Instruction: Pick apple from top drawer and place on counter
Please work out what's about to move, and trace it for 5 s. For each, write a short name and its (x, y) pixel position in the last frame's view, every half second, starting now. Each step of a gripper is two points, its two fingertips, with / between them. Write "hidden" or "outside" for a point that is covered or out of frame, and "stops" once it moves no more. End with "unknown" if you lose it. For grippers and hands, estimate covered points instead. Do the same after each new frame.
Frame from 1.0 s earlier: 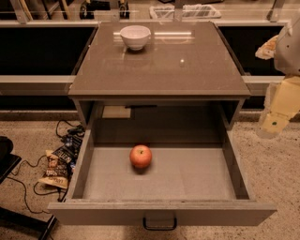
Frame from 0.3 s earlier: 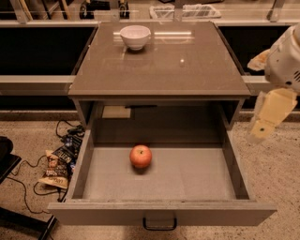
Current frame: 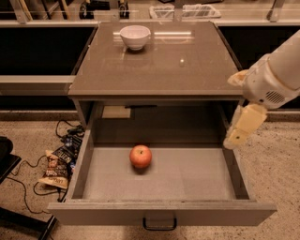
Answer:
red apple: (141, 157) (141, 157) (141, 157) (141, 157) (141, 157) (140, 157) (139, 158) (137, 159) (138, 148) (150, 113) (165, 84)
robot gripper: (228, 146)/(229, 82) (198, 151)/(202, 95) (173, 161)/(180, 110) (169, 162)/(175, 112) (155, 165)/(161, 119) (144, 169)/(149, 127) (139, 170)/(142, 136) (133, 172)/(136, 145) (133, 161)/(135, 138) (144, 125)/(147, 104) (157, 94)/(161, 75)

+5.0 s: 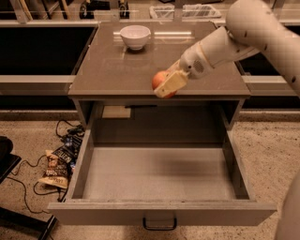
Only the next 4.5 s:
red apple: (165, 84) (174, 58) (180, 50) (181, 62) stops
robot gripper: (157, 94)/(161, 75) (166, 66)/(170, 50) (170, 57)/(175, 43) (172, 69)/(177, 55) (172, 72)/(177, 58) (172, 72)/(178, 55) (171, 72)/(181, 47) (171, 73)/(184, 39) (179, 67)/(193, 30) (190, 63)/(206, 23)

